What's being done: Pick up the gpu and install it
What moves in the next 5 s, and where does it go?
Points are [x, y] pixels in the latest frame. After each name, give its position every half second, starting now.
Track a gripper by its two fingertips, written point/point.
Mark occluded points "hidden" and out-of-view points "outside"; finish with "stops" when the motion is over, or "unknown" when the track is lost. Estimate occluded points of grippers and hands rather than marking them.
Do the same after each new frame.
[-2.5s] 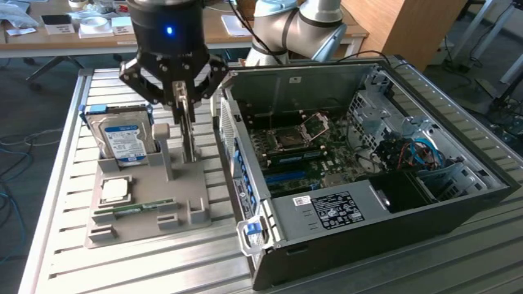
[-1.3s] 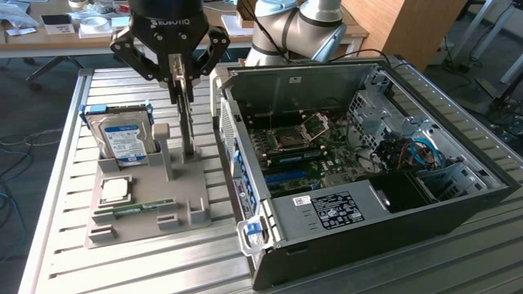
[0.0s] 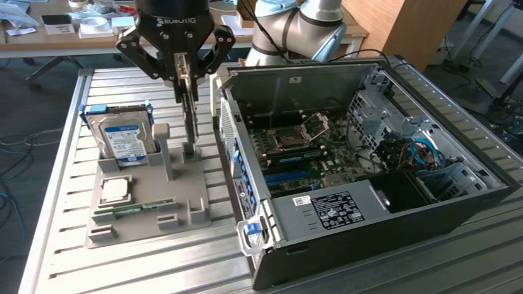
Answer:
graphics card: [187, 99] [198, 98] [209, 96] [221, 95] [236, 94] [254, 92] [270, 90] [284, 88] [295, 86] [306, 85] [315, 83]
gripper: [193, 99]/[181, 100] [202, 98]/[189, 99] [211, 97]/[199, 98] [224, 96]/[212, 97] [237, 94]/[226, 95] [253, 92]/[242, 94] [270, 90]/[259, 91] [286, 89]/[276, 90] [298, 87]/[288, 88] [308, 86]/[299, 87] [320, 84]/[311, 85]

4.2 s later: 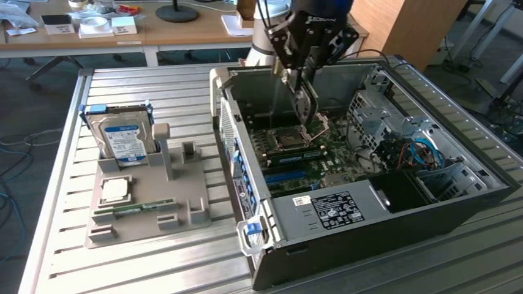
graphics card: [300, 86] [310, 84] [319, 82] [329, 81] [339, 79] [347, 78] [355, 76] [363, 75] [372, 73] [379, 72] [382, 72]
gripper: [303, 86]/[293, 87] [313, 85]/[303, 86] [325, 84]/[315, 85] [336, 82]/[327, 83] [347, 81]/[338, 82] [356, 80]/[347, 81] [365, 79]/[357, 80] [372, 78]/[364, 79] [380, 77]/[372, 78] [390, 76]/[382, 77] [391, 76]/[384, 77]

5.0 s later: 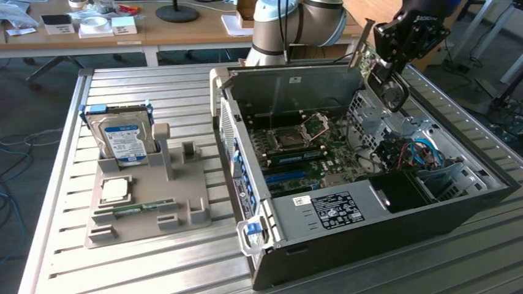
graphics card: [382, 72] [380, 74] [379, 75] [379, 75] [379, 75] [378, 75] [378, 75] [376, 76] [374, 77] stops

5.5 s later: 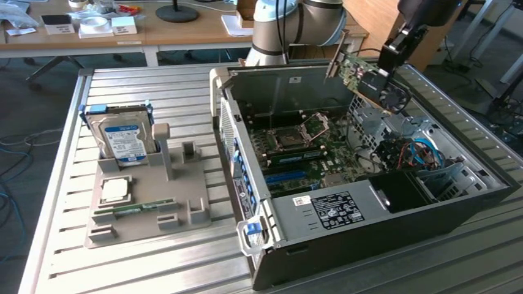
graphics card: [370, 78] [369, 79] [368, 80] [367, 81] [365, 82] [364, 83] [363, 84] [362, 86] stops

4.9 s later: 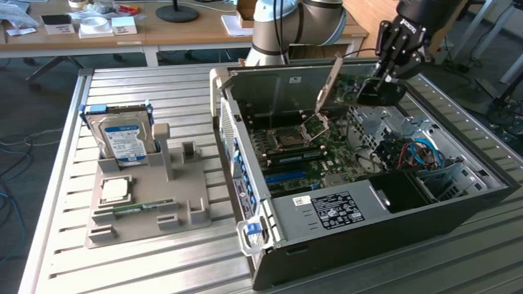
graphics card: [360, 89] [360, 90] [361, 90] [362, 91] [363, 92] [362, 92] [357, 93] [352, 95] [346, 96] [342, 96] [340, 98]
gripper: [376, 84]/[380, 90] [376, 85]/[381, 90] [376, 85]/[381, 90] [377, 85]/[382, 91] [379, 86]/[383, 91] [377, 86]/[382, 92] [372, 86]/[377, 92] [367, 87]/[372, 93] [362, 88]/[366, 94] [358, 88]/[362, 94] [354, 90]/[359, 96]

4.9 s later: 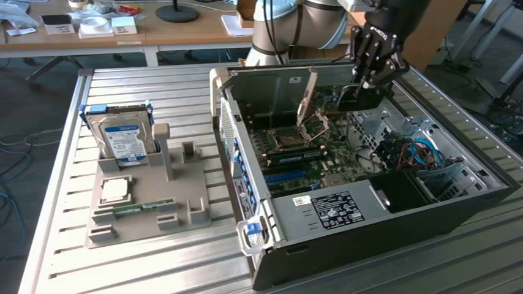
graphics card: [340, 97] [338, 100] [337, 101] [336, 102] [336, 103] [337, 105] [337, 107] [336, 110] [334, 114] [332, 117] [330, 120]
gripper: [355, 90]/[359, 96] [353, 92]/[357, 98] [351, 94]/[355, 100] [350, 95]/[354, 101] [350, 95]/[354, 101] [351, 97]/[356, 103] [352, 99]/[356, 105] [350, 102]/[355, 108] [349, 106]/[353, 112] [346, 109]/[350, 116] [344, 112]/[348, 118]

